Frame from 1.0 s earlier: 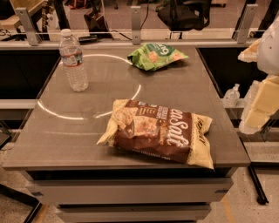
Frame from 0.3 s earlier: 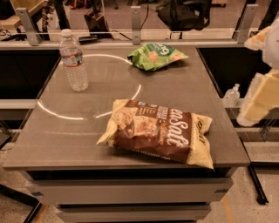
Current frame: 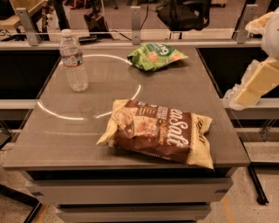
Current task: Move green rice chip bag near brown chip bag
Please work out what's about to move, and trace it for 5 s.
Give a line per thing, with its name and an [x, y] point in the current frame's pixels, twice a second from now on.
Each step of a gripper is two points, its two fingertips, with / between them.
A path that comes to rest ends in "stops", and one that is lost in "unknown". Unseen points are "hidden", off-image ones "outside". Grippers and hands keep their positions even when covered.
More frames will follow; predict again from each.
robot gripper with yellow fingers: [233, 105]/[247, 27] [224, 82]/[247, 7] [214, 62]/[243, 0] [205, 51]/[235, 0] [197, 51]/[229, 9] [191, 58]/[224, 22] [185, 64]/[219, 36] [176, 67]/[206, 43] [167, 66]/[195, 46] [159, 64]/[187, 45] [153, 62]/[179, 43]

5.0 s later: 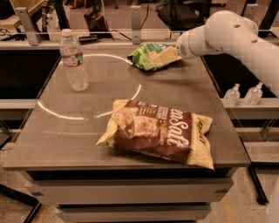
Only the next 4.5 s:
green rice chip bag: [156, 57] [156, 57] [156, 57] [155, 56] [150, 54] [148, 54] [146, 54] [147, 56] [150, 59] [153, 63]
robot gripper with yellow fingers: [153, 62]/[179, 43] [152, 65]/[178, 44] [152, 67]/[176, 46] [152, 68]/[173, 48] [154, 65]/[167, 52] [155, 63]/[163, 55] [156, 61]/[160, 57] [160, 59]/[164, 55] [167, 56]/[170, 53] [169, 56]/[172, 53]

